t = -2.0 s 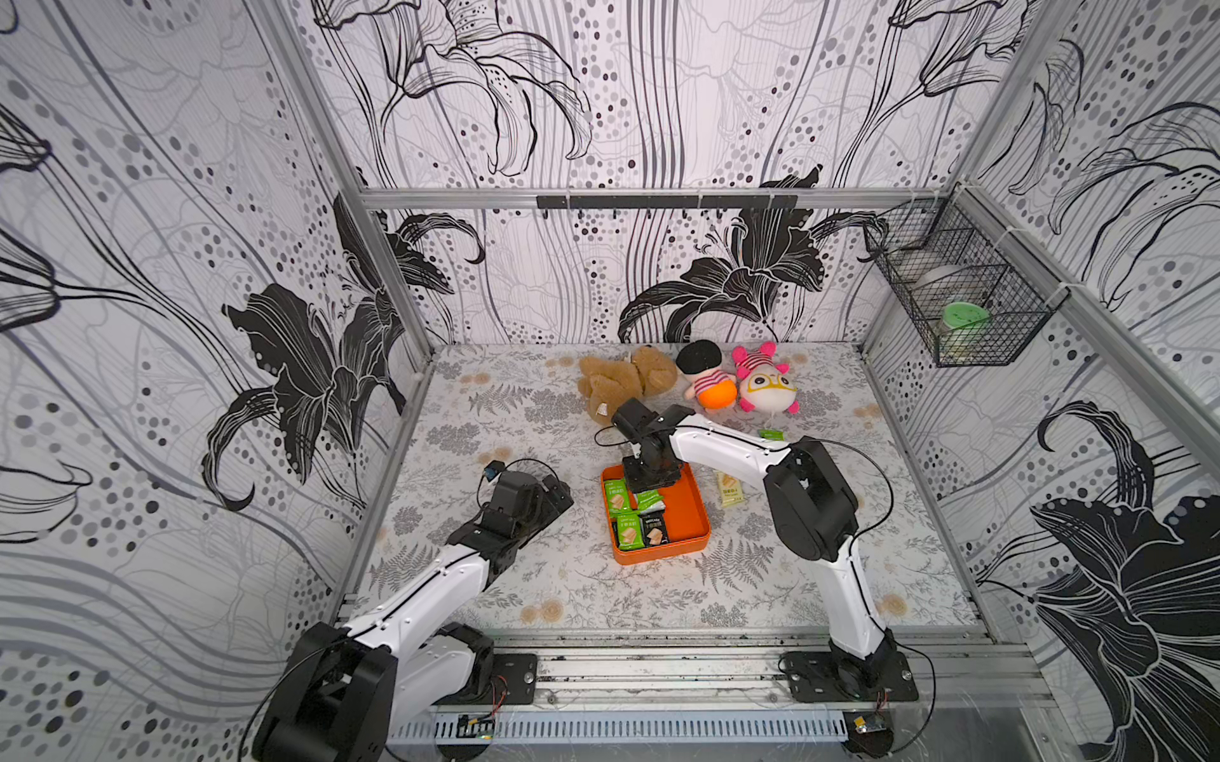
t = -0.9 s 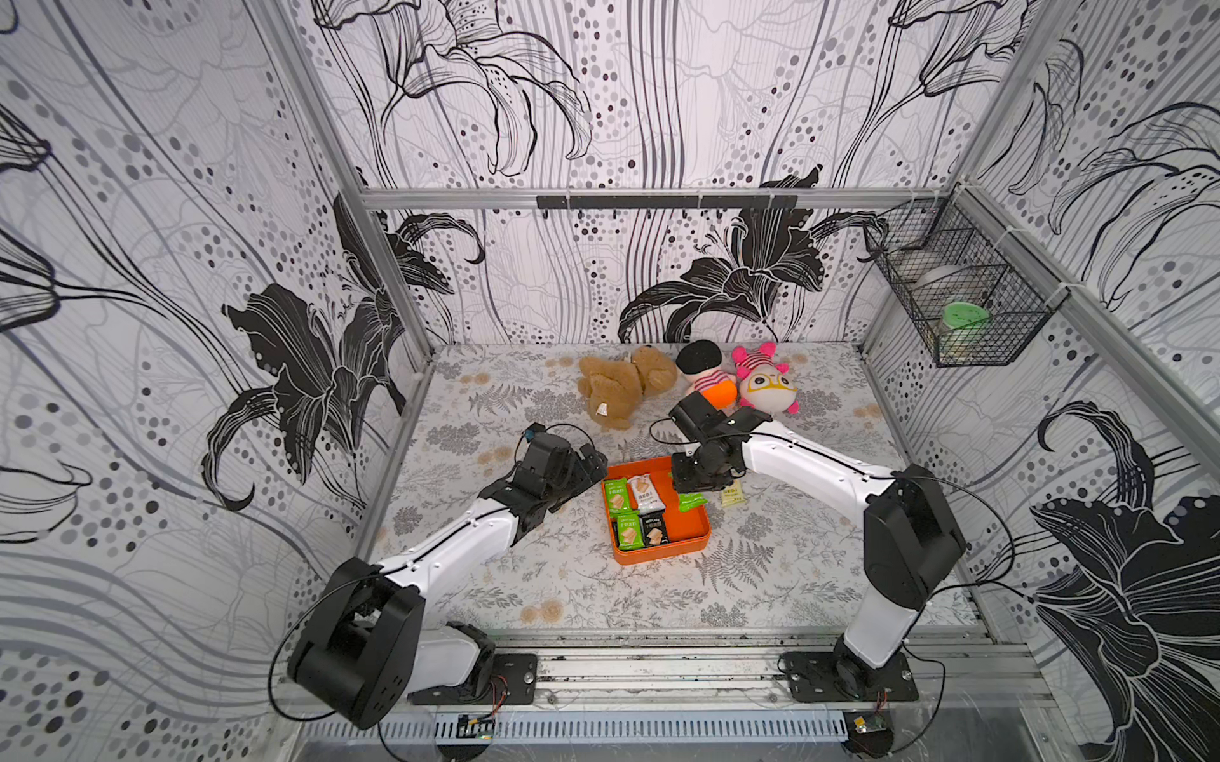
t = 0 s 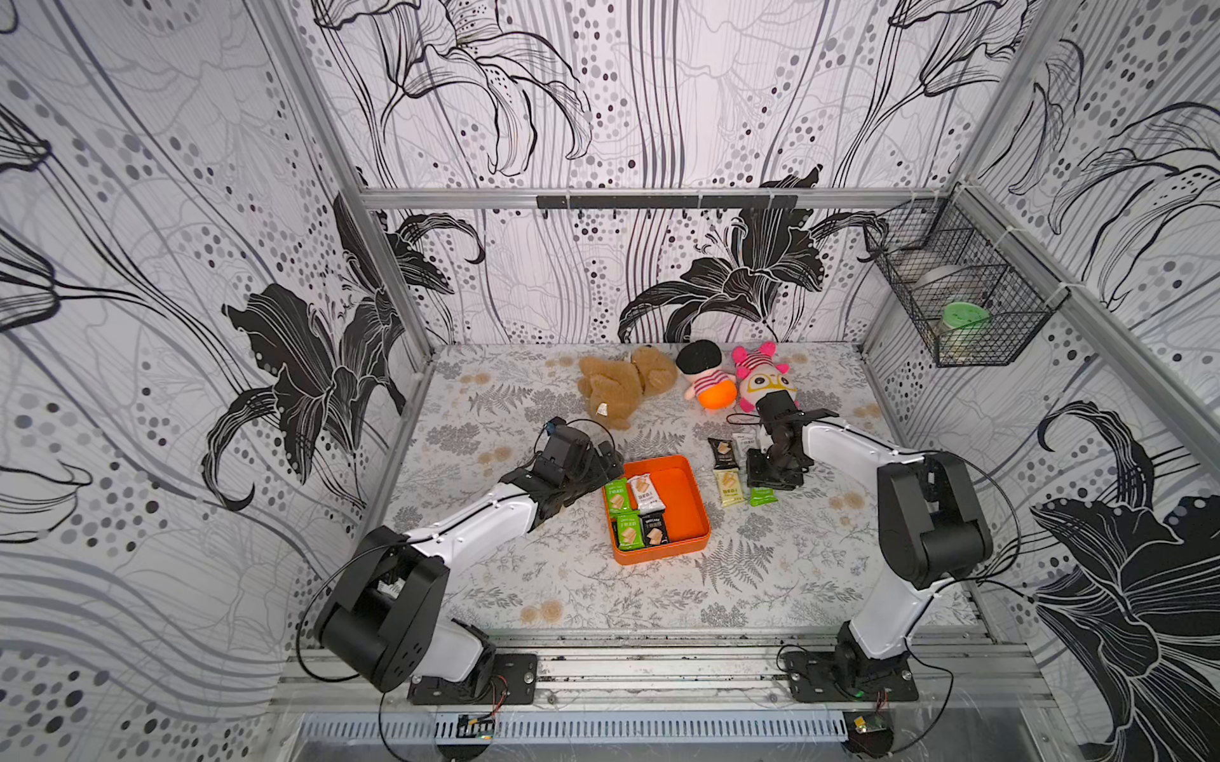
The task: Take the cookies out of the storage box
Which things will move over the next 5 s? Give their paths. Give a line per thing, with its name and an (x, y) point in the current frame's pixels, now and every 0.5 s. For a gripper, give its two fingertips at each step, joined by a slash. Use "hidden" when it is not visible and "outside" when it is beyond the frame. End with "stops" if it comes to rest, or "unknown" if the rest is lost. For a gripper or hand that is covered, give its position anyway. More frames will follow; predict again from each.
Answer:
robot's left gripper: (585, 479)/(621, 458) (584, 477)/(620, 456) (579, 484)/(615, 463) (571, 497)/(606, 474) (554, 501)/(589, 475) (546, 505)/(581, 478) (545, 508)/(580, 482) stops
robot's right gripper: (749, 484)/(768, 486) (746, 481)/(768, 483) (749, 472)/(775, 473) (695, 457)/(720, 460) (639, 470)/(665, 467) (635, 484)/(661, 477) (631, 489)/(657, 481) (636, 492)/(661, 484) (642, 490)/(660, 484) (643, 488)/(660, 482) (645, 474)/(664, 468)

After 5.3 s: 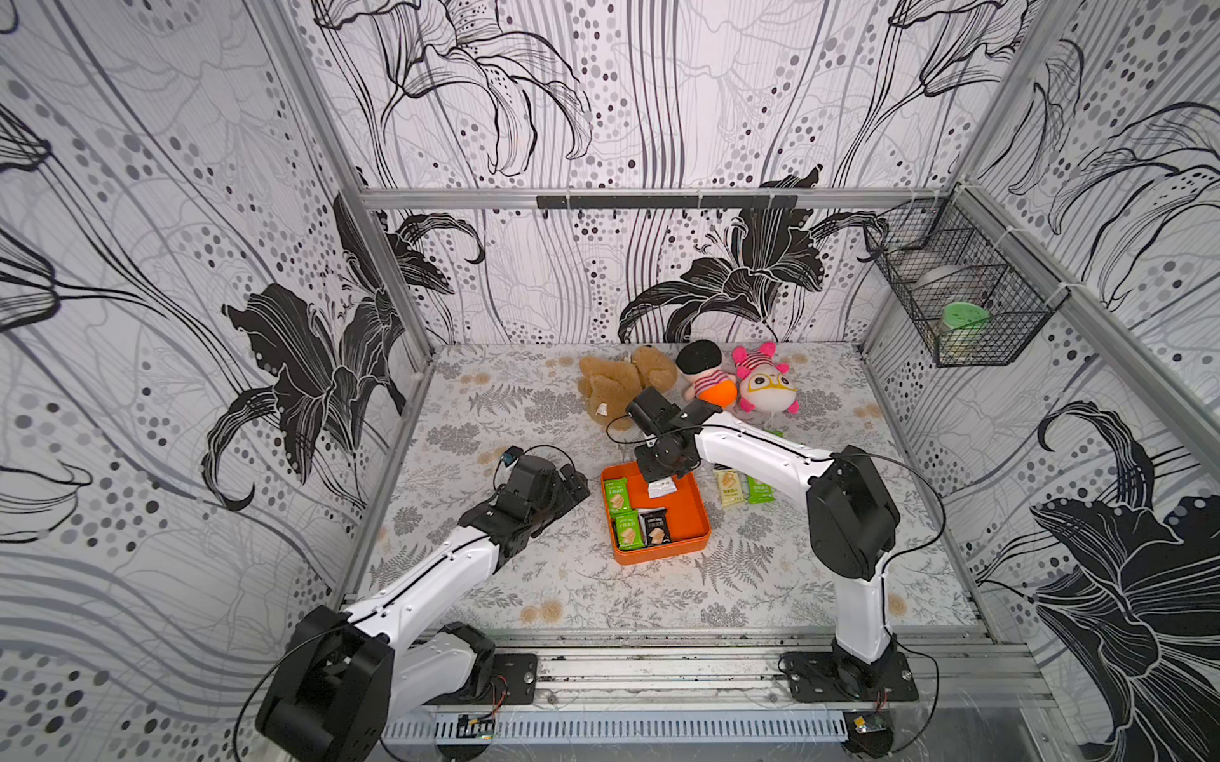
white cookie packet: (661, 486) (727, 480) (780, 487) (787, 488) (786, 484) hidden hidden hidden hidden hidden hidden
robot's left gripper: (550, 506)/(586, 480) (569, 494)/(605, 469) (584, 481)/(621, 458) (589, 481)/(626, 459) (593, 485)/(629, 463) (602, 487)/(639, 467) (607, 486)/(644, 466) (607, 469)/(647, 455) (606, 475)/(652, 468) (619, 508)/(657, 511) (626, 511)/(660, 520)
robot's right gripper: (647, 471)/(666, 465) (718, 464)/(738, 462) (781, 472)/(801, 475) (777, 476)/(798, 479) (776, 470)/(801, 473) (720, 519)/(744, 519) (698, 530)/(722, 531) (695, 507)/(720, 507) (720, 482)/(746, 484) (727, 486)/(752, 487) (732, 491)/(758, 492)

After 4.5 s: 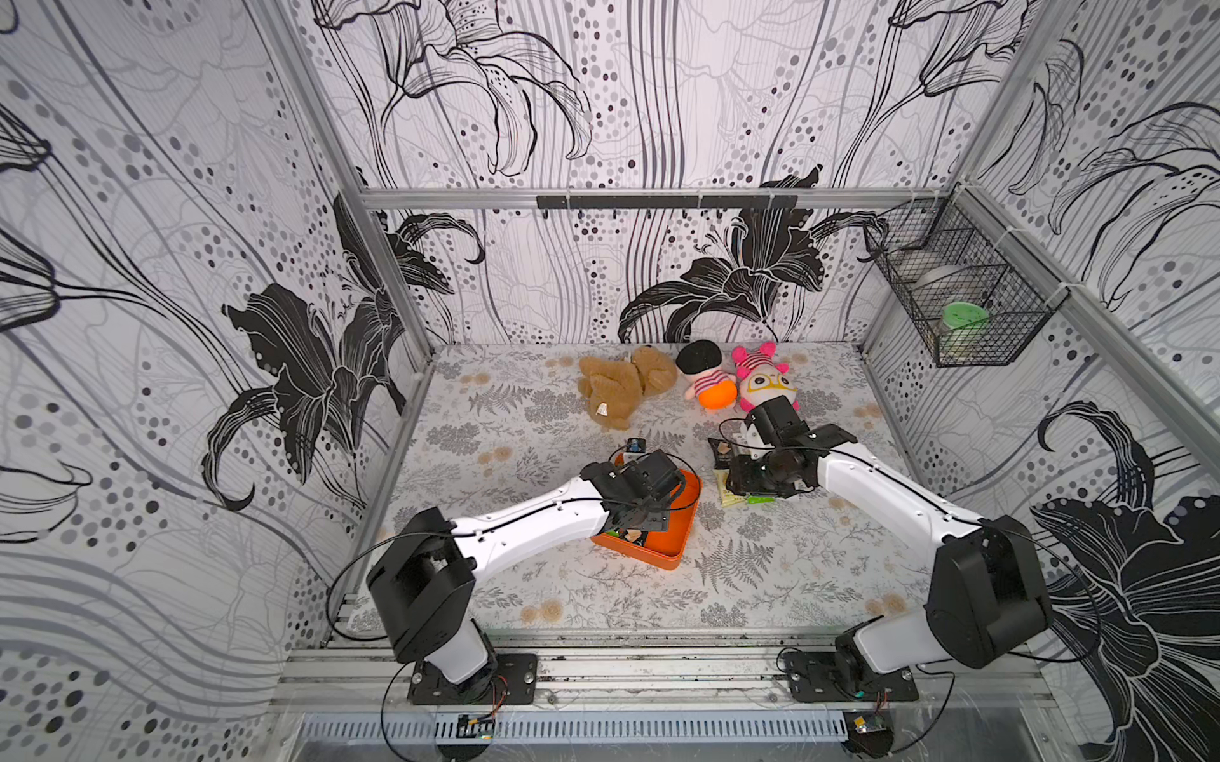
black cookie packet: (637, 526) (638, 528) (639, 530) (640, 531) (641, 531) (642, 522) (603, 496) (548, 478) (536, 476) stops
robot's left gripper: (619, 508)/(657, 511) (626, 511)/(660, 520) (621, 522)/(654, 532) (627, 528)/(650, 535) (631, 524)/(653, 529) (643, 509)/(665, 514) (604, 472)/(627, 473) (523, 463)/(545, 459) (526, 472)/(547, 470) (522, 468)/(552, 466) (516, 438)/(557, 430)
robot's right gripper: (727, 486)/(752, 487) (732, 491)/(758, 492) (735, 491)/(760, 491) (737, 496)/(762, 496) (738, 495)/(764, 495) (738, 495)/(764, 495) (732, 477)/(757, 478) (726, 468)/(751, 471) (723, 457)/(748, 461) stops

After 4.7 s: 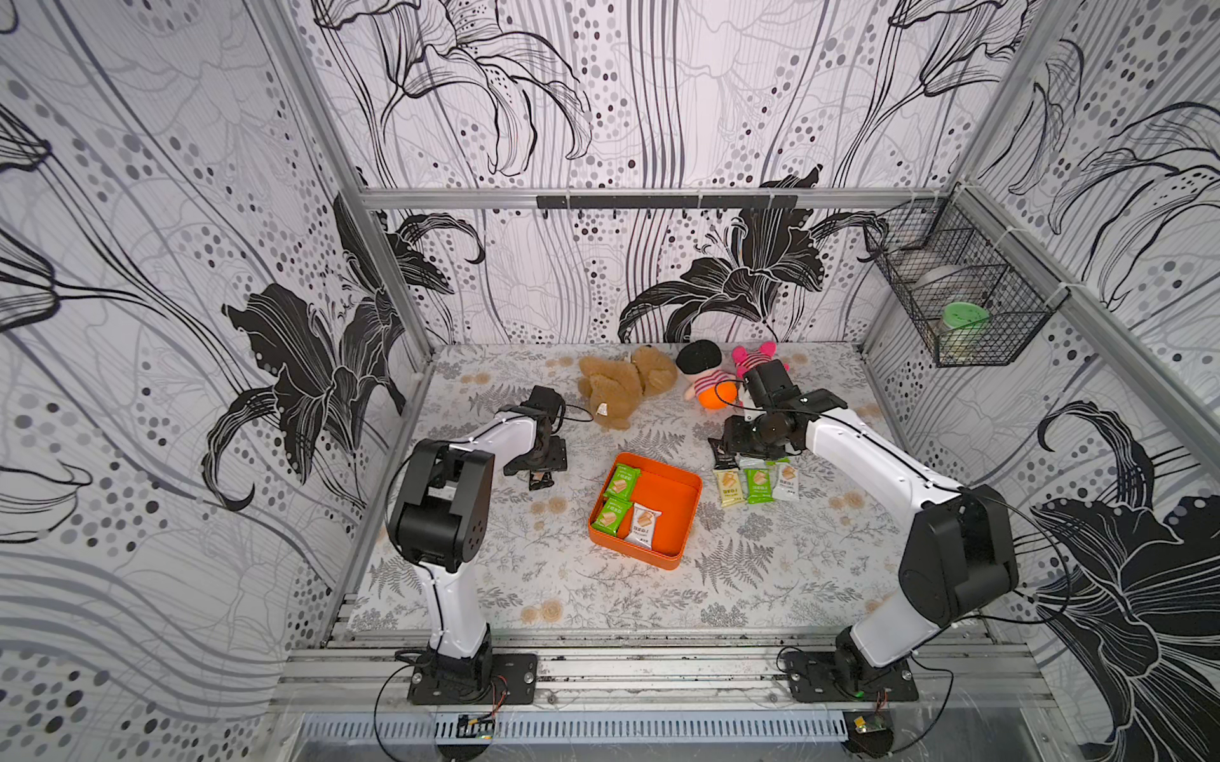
robot's left gripper: (516, 466)/(553, 463) (533, 433)/(576, 421) (603, 499)/(646, 490) (629, 505)/(670, 505) (628, 513)/(664, 519) (628, 518)/(660, 523) (632, 519)/(661, 524) (637, 519)/(660, 522) (653, 487)/(678, 488) (644, 487)/(678, 489) (633, 496)/(665, 498)
robot's right gripper: (721, 446)/(746, 449) (722, 458)/(746, 460) (723, 472)/(747, 473) (726, 475)/(750, 476) (731, 479)/(755, 480) (734, 481)/(759, 482) stops

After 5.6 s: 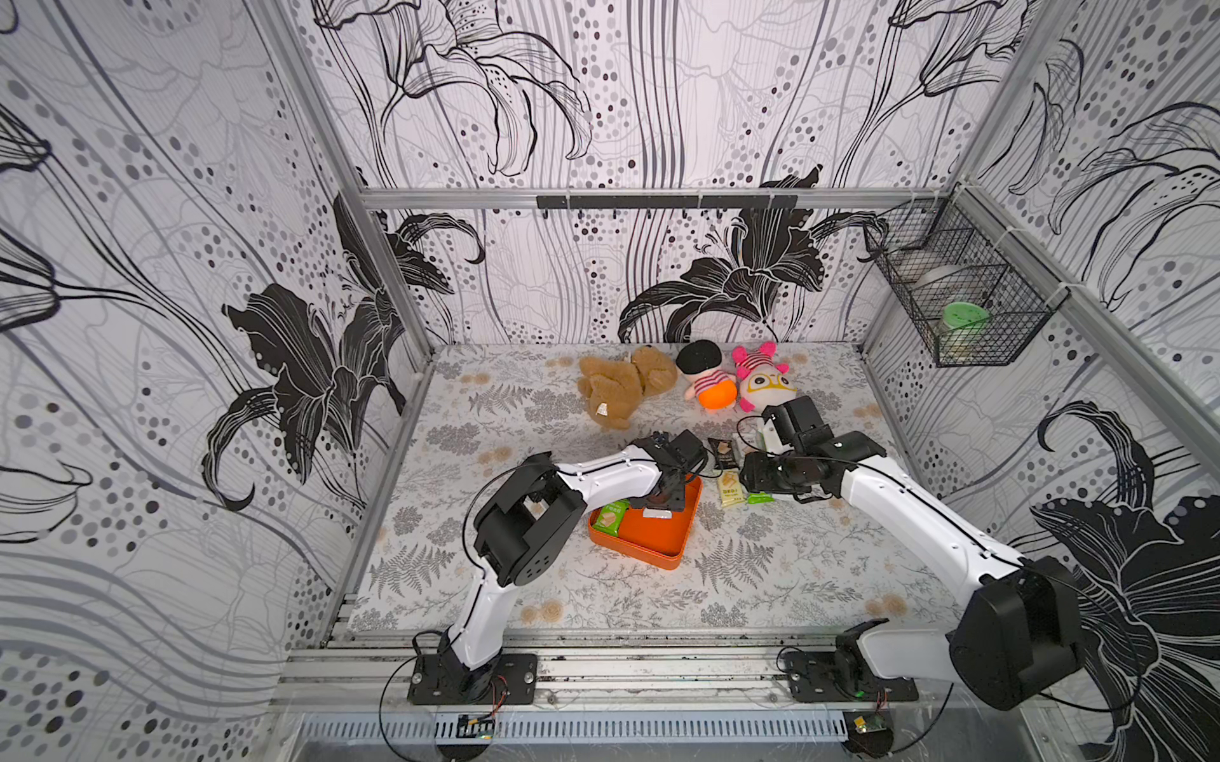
white cookie packet: (658, 509) (650, 503) (642, 497) (635, 491) (586, 471) (576, 474) (576, 474) hidden hidden hidden hidden
robot's left gripper: (642, 496)/(667, 498) (646, 495)/(666, 496) (649, 490)/(671, 489) (623, 476)/(645, 475) (568, 453)/(589, 452) (562, 463)/(582, 463) (556, 461)/(587, 460) (603, 466)/(638, 468) (612, 481)/(646, 485) (612, 486)/(646, 490) (630, 477)/(665, 481)
robot's right gripper: (740, 479)/(766, 480) (740, 478)/(766, 479) (737, 478)/(762, 479) (733, 475)/(758, 477) (726, 468)/(751, 472) (723, 457)/(747, 463) (723, 457)/(748, 463) (724, 457)/(748, 461) (731, 468)/(755, 471) stops

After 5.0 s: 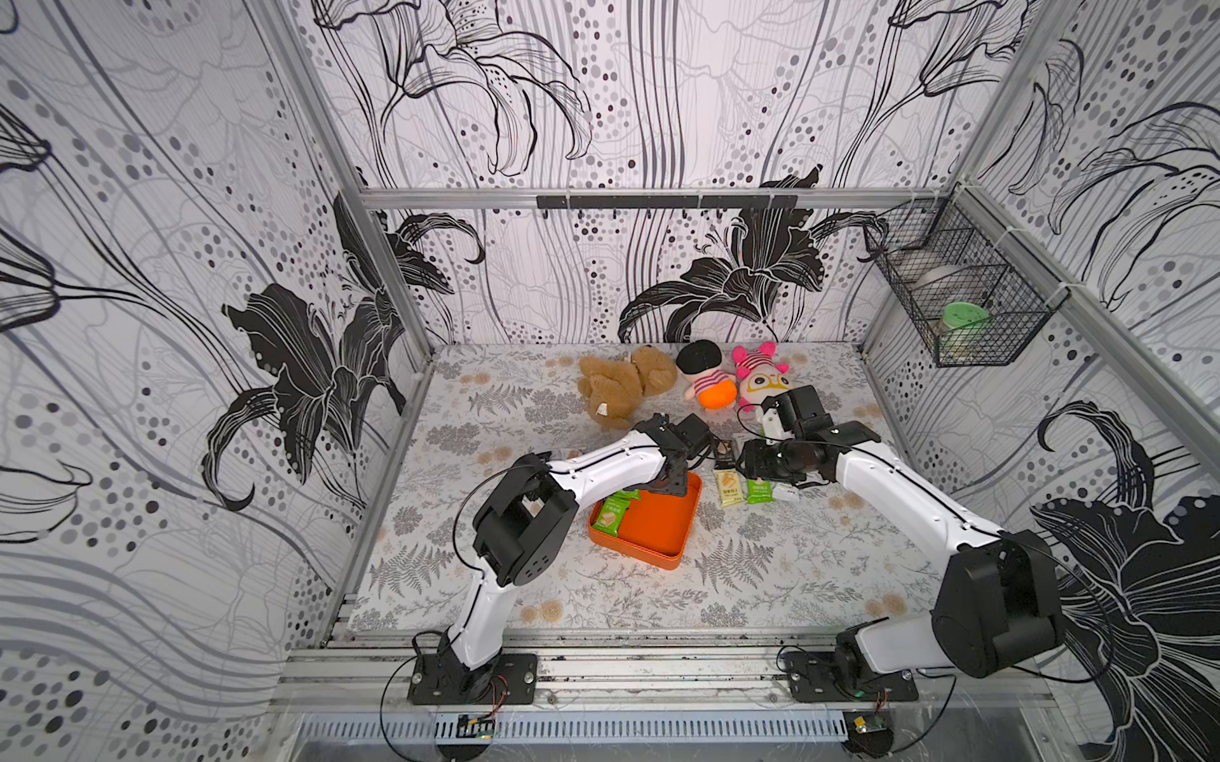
robot's left gripper: (630, 477)/(665, 481) (618, 469)/(652, 473) (613, 476)/(646, 480) (617, 478)/(640, 482) (620, 476)/(639, 479) (623, 474)/(642, 476) (624, 484)/(646, 486) (627, 486)/(647, 487) (625, 485)/(645, 487) (631, 475)/(650, 476) (621, 472)/(642, 472)

